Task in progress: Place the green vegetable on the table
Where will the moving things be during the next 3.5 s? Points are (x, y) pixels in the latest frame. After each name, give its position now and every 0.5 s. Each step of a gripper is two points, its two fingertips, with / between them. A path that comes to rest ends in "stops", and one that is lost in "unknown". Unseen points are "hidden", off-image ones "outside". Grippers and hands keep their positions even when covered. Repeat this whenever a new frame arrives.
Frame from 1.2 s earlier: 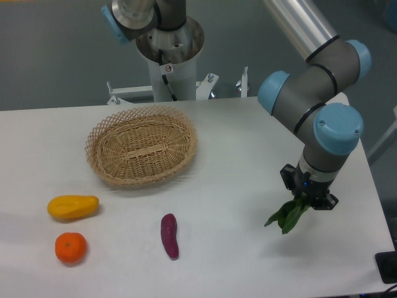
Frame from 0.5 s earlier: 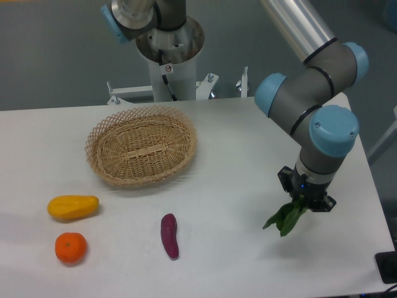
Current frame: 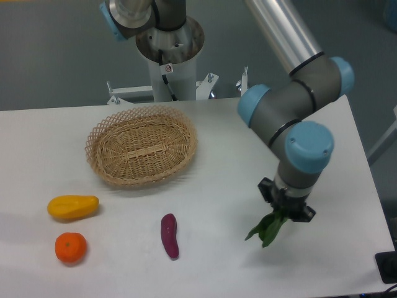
green leafy bok choy: (277, 222) (247, 235) (220, 245) (204, 250) (213, 263) (219, 268) stops
gripper: (283, 216)/(276, 212) (252, 226)/(246, 222) (226, 240)/(220, 236) (214, 243)/(199, 232) (220, 248)/(192, 226) (221, 249)/(193, 228) (246, 243)/(216, 222) (276, 230)/(246, 208)

